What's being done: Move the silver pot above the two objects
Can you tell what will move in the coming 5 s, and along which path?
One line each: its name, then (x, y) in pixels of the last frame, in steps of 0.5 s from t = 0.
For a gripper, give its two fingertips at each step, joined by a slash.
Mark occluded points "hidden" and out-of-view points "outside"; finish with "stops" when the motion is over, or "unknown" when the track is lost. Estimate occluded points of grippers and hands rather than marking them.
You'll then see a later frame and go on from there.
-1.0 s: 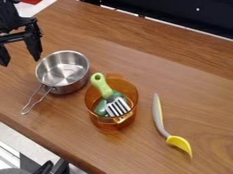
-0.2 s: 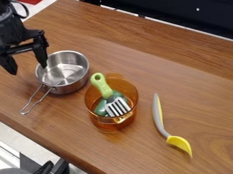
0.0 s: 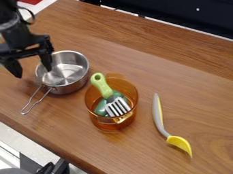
silver pot with wire handle: (62, 73) (62, 73) (61, 73) (62, 62) (72, 52) (93, 44) (114, 36) (139, 38) (168, 42) (188, 48) (183, 56)
black robot gripper: (19, 77)/(49, 71) (24, 80)/(50, 76) (34, 80)/(43, 79) (36, 68)/(44, 67) (46, 59)/(53, 57) (68, 52)/(75, 50) (91, 45)/(96, 43) (117, 47)/(123, 45) (145, 53)/(151, 50) (165, 58)/(171, 55) (160, 65)/(168, 62)

